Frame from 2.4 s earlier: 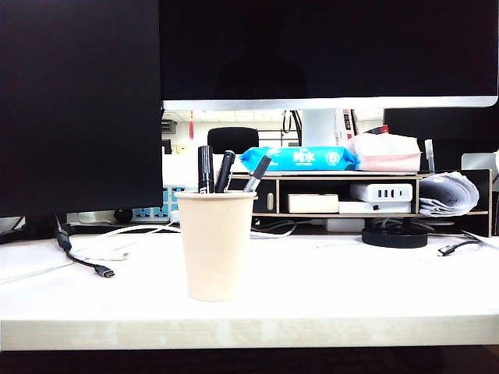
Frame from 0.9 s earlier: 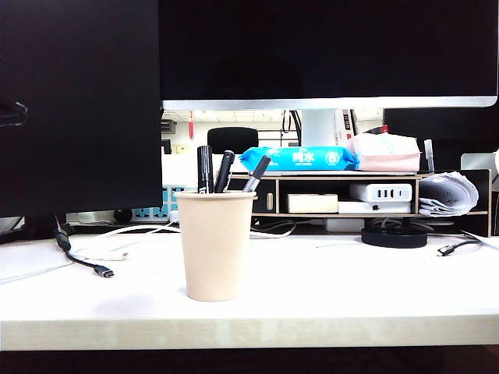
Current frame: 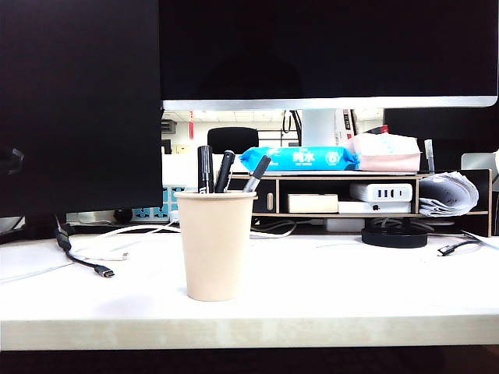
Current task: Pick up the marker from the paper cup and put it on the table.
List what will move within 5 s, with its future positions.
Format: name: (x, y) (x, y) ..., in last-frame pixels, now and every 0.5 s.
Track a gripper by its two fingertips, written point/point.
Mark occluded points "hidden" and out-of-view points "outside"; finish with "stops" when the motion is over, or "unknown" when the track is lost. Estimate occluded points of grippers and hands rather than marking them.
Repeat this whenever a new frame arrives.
robot's left gripper: (8, 160)/(8, 160) (9, 160)/(9, 160) (8, 157)/(8, 157) outside outside stops
robot's right gripper: outside (490, 147)/(492, 149) (481, 145)/(483, 148) (479, 144)/(481, 146) (474, 126)/(476, 129) (395, 48)/(396, 51) (220, 95)/(223, 96) (196, 110)/(199, 111) (194, 117)/(208, 122) (193, 133)/(213, 137) (195, 131)/(221, 136)

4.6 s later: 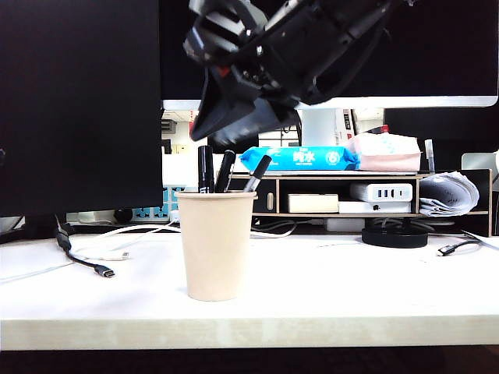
thick black marker: (208, 216) (208, 216) (208, 216) (208, 216) (209, 216) (216, 215) (215, 201) (207, 174) (212, 130) (299, 115) (347, 137)
beige paper cup: (215, 245) (215, 245) (215, 245) (215, 245) (217, 244) (229, 243) (229, 239) (219, 241) stops
slim black pen: (214, 219) (214, 219) (214, 219) (214, 219) (215, 219) (224, 220) stops
grey pen with dark cap: (233, 221) (233, 221) (233, 221) (233, 221) (235, 221) (245, 221) (245, 218) (236, 218) stops
robot's right gripper: (192, 133)/(216, 138) (194, 127)/(219, 133) (185, 142)/(212, 147) (188, 150)/(214, 154) (193, 154)/(210, 156) (195, 155)/(207, 157) (191, 141)/(204, 143) (185, 108)/(198, 111) (193, 67)/(206, 71) (261, 31)/(272, 32) (332, 110)/(339, 109)

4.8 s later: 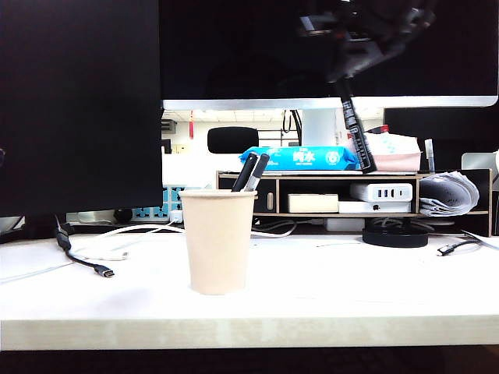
thick black marker: (353, 122) (339, 159) (346, 178) (357, 203) (361, 225) (354, 227) (351, 244) (349, 255) stops
robot's right gripper: (329, 78)/(337, 77) (312, 128)/(319, 128) (316, 161)/(323, 162) (317, 177)/(324, 177) (319, 201)/(327, 201) (315, 201)/(322, 202) (314, 201)/(325, 202) (330, 57)/(333, 58) outside outside outside

